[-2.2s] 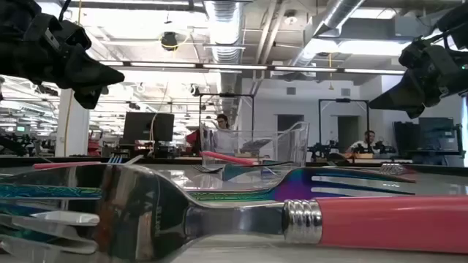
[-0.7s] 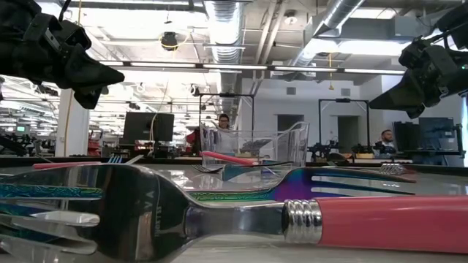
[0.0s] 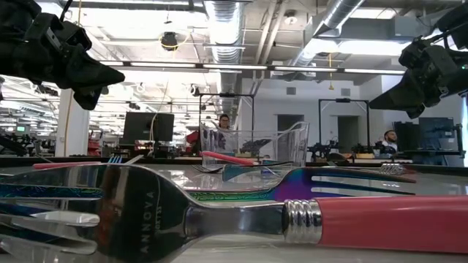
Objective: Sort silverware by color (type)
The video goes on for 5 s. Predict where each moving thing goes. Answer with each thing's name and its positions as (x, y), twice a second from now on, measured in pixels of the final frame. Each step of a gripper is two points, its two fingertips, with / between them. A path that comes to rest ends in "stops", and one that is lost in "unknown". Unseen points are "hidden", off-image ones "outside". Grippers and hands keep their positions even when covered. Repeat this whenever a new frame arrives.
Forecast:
robot's left gripper: (126, 78)/(126, 78) (131, 67)/(131, 67) (148, 66)/(148, 66) (177, 73)/(178, 71) (181, 79)/(183, 73) stops
robot's right gripper: (369, 107)/(369, 108) (366, 104)/(366, 105) (349, 57)/(349, 58) (349, 88)/(350, 88) (367, 133)/(371, 134) (382, 158)/(381, 156) (377, 151)/(376, 149) (370, 117)/(379, 120) (376, 112)/(395, 113) (366, 109)/(379, 110) (362, 105)/(363, 109)

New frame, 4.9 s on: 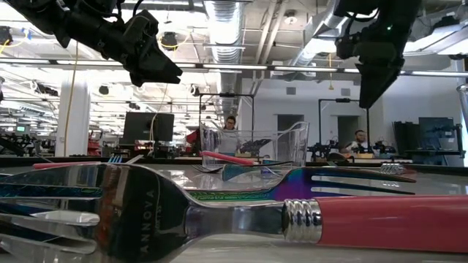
robot's right gripper: (361, 108)/(365, 109) (374, 95)/(369, 106) (361, 101)/(357, 109) (373, 129)/(371, 129) (386, 154)/(386, 151) (383, 165)/(382, 158) (380, 168)/(378, 161) (383, 177)/(381, 175) (375, 120)/(375, 120) (377, 149)/(382, 149) (390, 178)/(395, 174)

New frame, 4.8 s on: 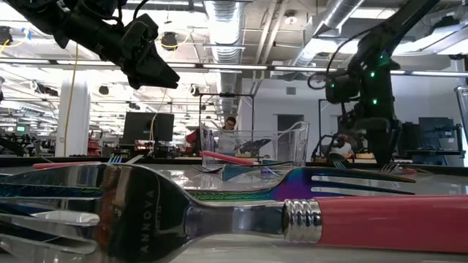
silver fork: (395, 170) (388, 169) (373, 123) (309, 104) (259, 102) (243, 123) (242, 139) (242, 155) (241, 161) stops
robot's left gripper: (178, 86)/(180, 79) (177, 86)/(180, 79) (178, 86)/(181, 78) (178, 85)/(180, 77) (172, 94)/(174, 86) (158, 110)/(161, 101) (151, 111)/(155, 103) (108, 111)/(122, 103) (99, 142)/(114, 137) (94, 172)/(110, 173) (104, 165)/(105, 165)
robot's right gripper: (383, 166)/(389, 163) (390, 174)/(391, 174) (368, 119)/(369, 119) (287, 65)/(288, 65) (261, 107)/(261, 107) (266, 127)/(265, 126) (283, 89)/(284, 93) (298, 29)/(299, 39) (309, 42)/(311, 52) (314, 43)/(312, 53) (308, 40)/(304, 49)

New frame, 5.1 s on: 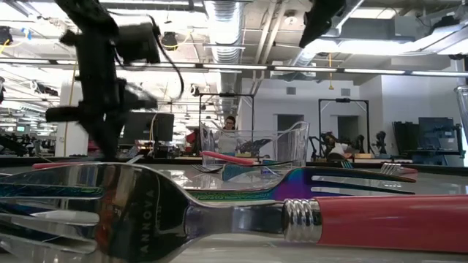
iridescent blue fork: (110, 157) (94, 64) (76, 6) hidden hidden hidden hidden hidden hidden hidden hidden
robot's left gripper: (113, 153)/(113, 153) (115, 58)/(115, 58) outside outside outside outside (42, 4)/outside (177, 62)/(180, 48) (200, 101)/(206, 91) (198, 100)/(206, 91) (174, 91)/(178, 87)
robot's right gripper: (304, 38)/(301, 47) (285, 5)/(290, 25) outside outside/(272, 9) outside/(279, 14) outside/(293, 8) outside/(309, 4) (351, 7)/(348, 32) (391, 94)/(383, 98) (409, 139)/(395, 138) (405, 160)/(389, 158)

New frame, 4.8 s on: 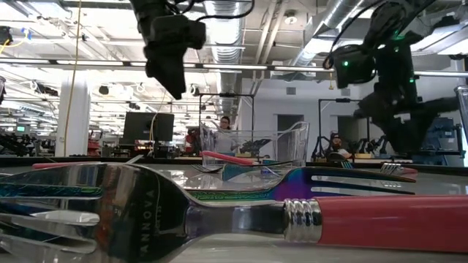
pink-handled fork: (400, 171) (398, 169) (397, 156) (412, 66) hidden hidden hidden hidden hidden hidden hidden
silver fork: (241, 167) (241, 167) (241, 167) (241, 167) (241, 167) (241, 167) (241, 167) (241, 167) (241, 167) (241, 164) (241, 152)
iridescent teal utensil: (247, 169) (247, 169) (247, 169) (247, 169) (247, 169) (247, 169) (247, 169) (247, 169) (247, 169) (249, 169) (258, 169)
robot's left gripper: (180, 98)/(186, 92) (161, 84)/(164, 80) (153, 58)/(157, 52) (172, 33)/(174, 26) (174, 24)/(171, 13) (186, 10)/outside (183, 14)/outside (179, 22)/(181, 9) (196, 80)/(193, 71) (242, 161)/(231, 164) (247, 177)/(239, 180)
robot's right gripper: (418, 153)/(400, 151) (404, 170)/(388, 168) (401, 159)/(400, 159) (348, 67)/(349, 68) outside outside outside (446, 40)/(452, 49) (376, 56)/(381, 62) (371, 66)/(374, 70) (371, 66)/(374, 70)

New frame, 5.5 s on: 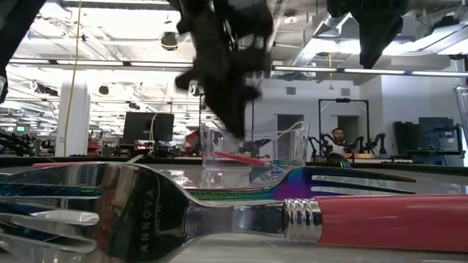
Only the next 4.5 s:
silver fork: (240, 140) (242, 115) (244, 90) (242, 83) (247, 79) (254, 71) (256, 64) (257, 64) (262, 62) (269, 43)
robot's left gripper: (238, 138)/(237, 138) (265, 61)/(265, 61) (253, 70)/(254, 69) (256, 76)/(257, 76) (260, 75)/(260, 76) (269, 66)/(268, 67) (269, 66)/(269, 67) (269, 66)/(268, 67) (266, 63)/(263, 68) (236, 19)/(241, 7)
robot's right gripper: (365, 67)/(369, 70) (354, 65)/(358, 68) (348, 64)/(353, 67) (347, 65)/(352, 68) (332, 61)/(340, 66) (293, 24)/(301, 38) (281, 48)/(289, 61) (278, 59)/(281, 64) (281, 60)/(281, 60) (293, 53)/(294, 53)

